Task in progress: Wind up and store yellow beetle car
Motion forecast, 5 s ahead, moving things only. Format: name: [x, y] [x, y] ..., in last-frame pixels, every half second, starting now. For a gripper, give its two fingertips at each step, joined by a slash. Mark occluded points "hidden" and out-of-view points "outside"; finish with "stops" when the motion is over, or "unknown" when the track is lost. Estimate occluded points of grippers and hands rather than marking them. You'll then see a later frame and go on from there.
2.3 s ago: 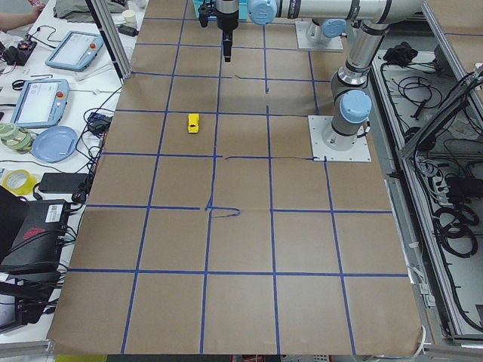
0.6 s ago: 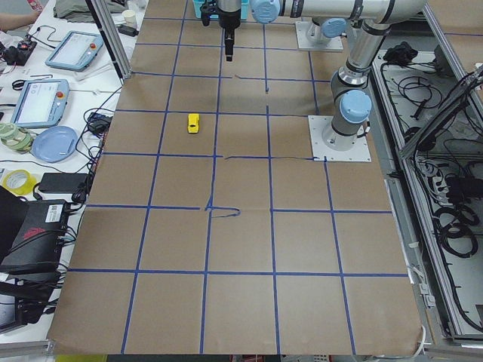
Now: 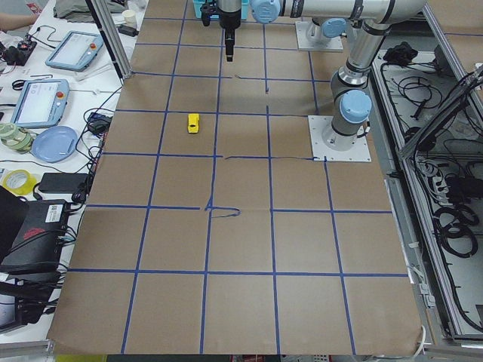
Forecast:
robot's left gripper: [230, 62]/[230, 47] [230, 62]/[230, 47] [230, 64]/[230, 49] [230, 66]/[225, 52] [230, 76]/[215, 66] [224, 88]/[205, 83] [208, 105]/[189, 101] [202, 114]/[184, 110] [203, 120]/[184, 118] [203, 121]/[185, 121] [203, 121]/[187, 121]

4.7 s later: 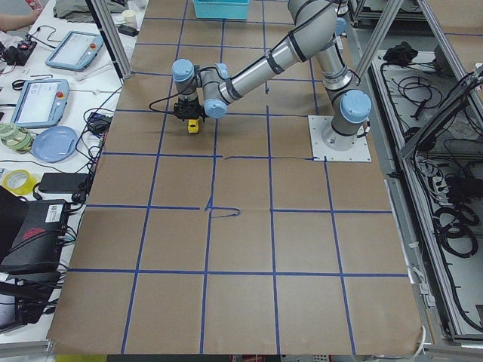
yellow beetle toy car: [193, 123] [193, 121] [193, 119] [194, 117] [194, 115] [195, 114] [194, 118] [194, 122] [193, 127] [193, 131] [192, 135]
robot's left gripper: [204, 121]/[185, 121] [201, 122]/[189, 122] [198, 114]/[189, 114] [199, 109]/[190, 109] [200, 111]/[191, 111] [199, 112]/[191, 112] [199, 115]/[190, 115] [198, 119]/[190, 119] [198, 123]/[189, 123] [197, 128]/[188, 128] [199, 132]/[190, 131]

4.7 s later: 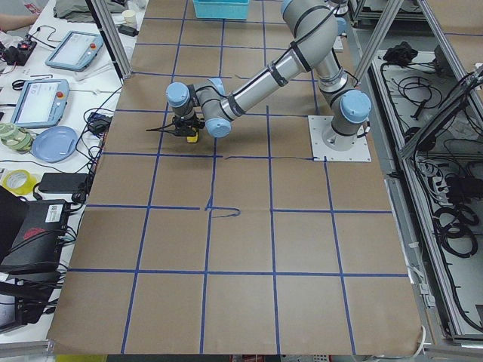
yellow beetle toy car: [192, 133] [192, 136] [192, 139] [192, 142] [192, 144] hidden hidden hidden hidden [219, 25] [218, 25]
robot's left gripper: [198, 130]/[189, 130] [199, 133]/[190, 133] [199, 138]/[190, 138] [199, 142]/[190, 141] [198, 143]/[189, 142] [200, 141]/[184, 140] [196, 128]/[177, 121] [196, 106]/[186, 93] [202, 95]/[194, 82] [208, 81]/[201, 68] [218, 61]/[216, 46]

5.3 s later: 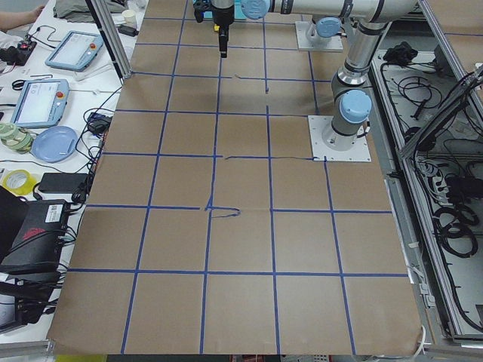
robot's left gripper: [224, 58]/[224, 43] [231, 57]/[232, 42] [233, 58]/[236, 43] [236, 59]/[238, 44] stops
robot's right gripper: outside [227, 6]/[214, 3] [223, 18]/[208, 18] [221, 21]/[207, 21] [223, 22]/[209, 23] [224, 23]/[213, 24] [221, 22]/[214, 22] [214, 5]/[207, 6] outside outside outside/[217, 0]

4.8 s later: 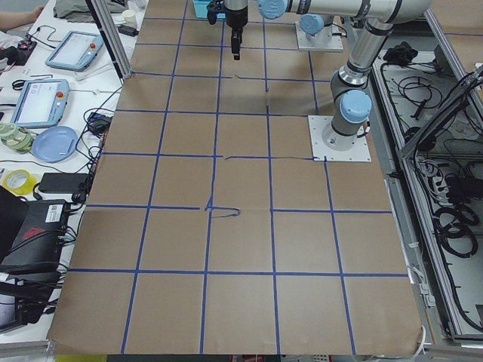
robot's right gripper: outside [225, 1]/[218, 2] outside outside outside outside outside outside outside stops

